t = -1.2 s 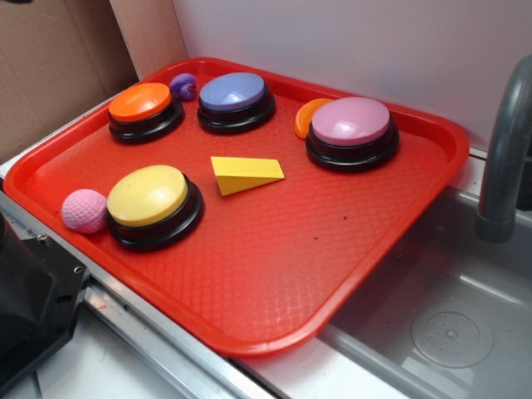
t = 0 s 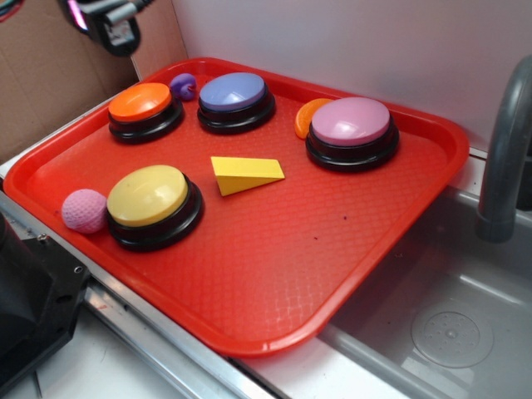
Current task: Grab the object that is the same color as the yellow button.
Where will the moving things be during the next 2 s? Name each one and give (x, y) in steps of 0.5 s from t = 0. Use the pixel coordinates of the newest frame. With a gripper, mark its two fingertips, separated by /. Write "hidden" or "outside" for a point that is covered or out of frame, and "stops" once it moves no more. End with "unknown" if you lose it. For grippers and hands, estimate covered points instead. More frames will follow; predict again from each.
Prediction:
robot's right gripper: (101, 42)/(129, 57) (184, 98)/(206, 123) (209, 139)/(230, 170) (218, 162)/(239, 195) (222, 177)/(239, 203)

